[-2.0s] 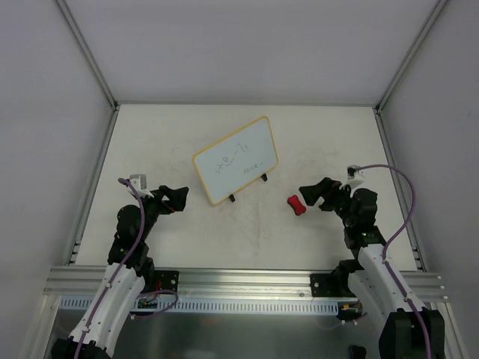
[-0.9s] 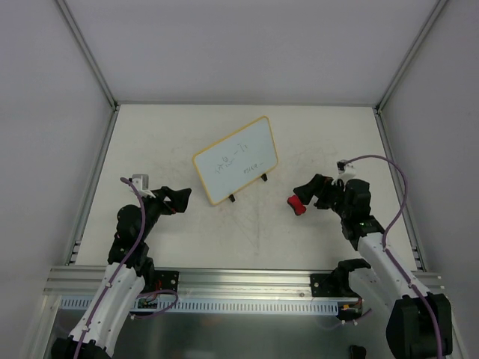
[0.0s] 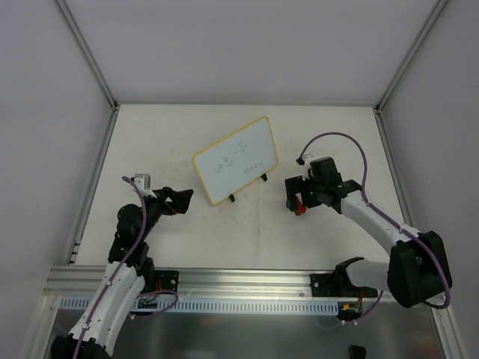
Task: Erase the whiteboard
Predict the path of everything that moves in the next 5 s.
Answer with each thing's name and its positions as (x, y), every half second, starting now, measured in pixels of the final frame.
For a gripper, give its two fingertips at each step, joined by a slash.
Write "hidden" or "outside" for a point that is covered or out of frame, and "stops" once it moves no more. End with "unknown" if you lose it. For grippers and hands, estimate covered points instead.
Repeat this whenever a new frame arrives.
robot's right gripper: (287, 204)/(309, 199) (287, 209)/(308, 203) (287, 207)/(306, 201) (288, 209)/(304, 204) (293, 208)/(300, 206) (290, 209)/(301, 205) (289, 209)/(303, 204) (290, 206)/(302, 202) (290, 206)/(302, 202) stops

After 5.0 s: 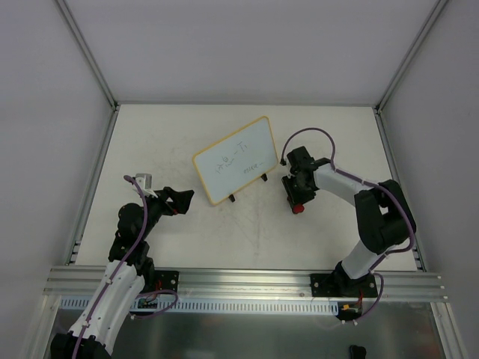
red bone-shaped eraser: (295, 203) (289, 188) (276, 168) (273, 169) (272, 168) (271, 167) (264, 166) (249, 159) (244, 151) (248, 135) (248, 141)
robot's left gripper: (174, 189)/(193, 190) (177, 187)/(195, 189) (184, 178)/(201, 183) (195, 167)/(209, 175) (195, 163)/(207, 171) (204, 167)/(210, 173) (207, 167)/(209, 169) stops
robot's right gripper: (292, 206)/(298, 204) (286, 191)/(292, 188) (274, 170)/(280, 168) (267, 173)/(273, 170) (268, 171)/(274, 168) (268, 172)/(274, 168) (262, 168)/(268, 164) (246, 164)/(251, 160) (241, 155)/(247, 151) (246, 139)/(252, 135) (246, 144)/(252, 140)

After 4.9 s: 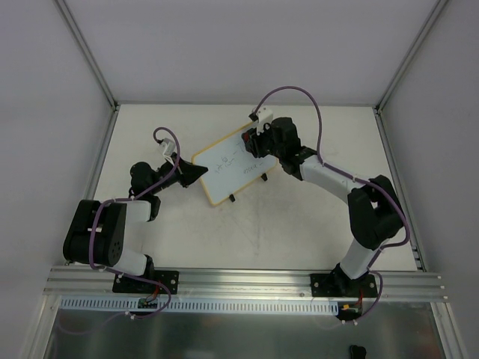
red bone-shaped eraser: (248, 141) (247, 141) (220, 159) (218, 163) (249, 143) (227, 156) (213, 167) (224, 159) (254, 147) (247, 154) (233, 166)
yellow-framed whiteboard: (237, 160) (236, 159) (235, 159) (235, 159) (234, 158) (233, 156) (231, 155) (230, 154) stops
robot's right gripper: (246, 144)/(252, 140) (245, 144)/(250, 141) (219, 163)/(224, 158) (218, 166)/(223, 162) (252, 142)/(257, 140) (221, 162)/(226, 158) (210, 171)/(215, 167) (213, 168)/(218, 165) (256, 147)/(261, 146) (243, 155)/(248, 154) (229, 166)/(234, 166)

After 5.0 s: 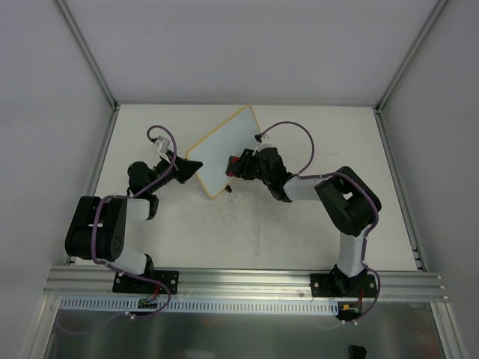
red bone-shaped eraser: (233, 166) (263, 147) (261, 152) (259, 155) (250, 160) (226, 175) (208, 188) (203, 187) (212, 169) (248, 143) (272, 169)
robot's right gripper: (230, 166)/(234, 166) (260, 145)/(264, 148) (248, 155)/(252, 157) (264, 151)/(268, 154) (248, 157)/(252, 159) (221, 178)/(226, 178) (201, 192)/(206, 191) (200, 187)/(206, 186) (208, 172)/(213, 171) (245, 142)/(250, 143) (270, 162)/(276, 162)

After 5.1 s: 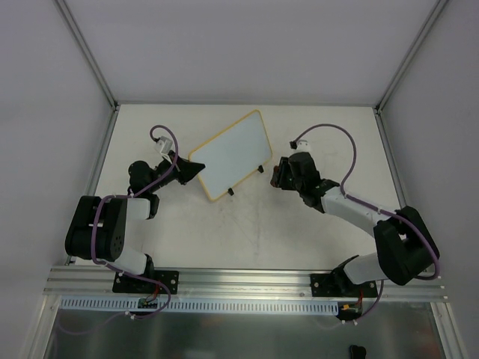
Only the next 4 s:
red bone-shaped eraser: (275, 177) (277, 192) (279, 196) stops
robot's left gripper: (205, 165)/(205, 165) (206, 166)/(207, 167) (207, 167)/(208, 168) (206, 166)/(210, 170) (201, 162)/(212, 171) (184, 164)/(200, 170) (161, 180)/(182, 180) (152, 192)/(173, 188) (149, 195)/(169, 187)
robot's right gripper: (274, 176)/(280, 177) (276, 194)/(286, 194) (275, 201)/(292, 200) (275, 196)/(292, 195) (276, 192)/(293, 191) (277, 186)/(297, 185) (288, 192)/(311, 189) (292, 204)/(316, 199) (289, 201)/(313, 196)

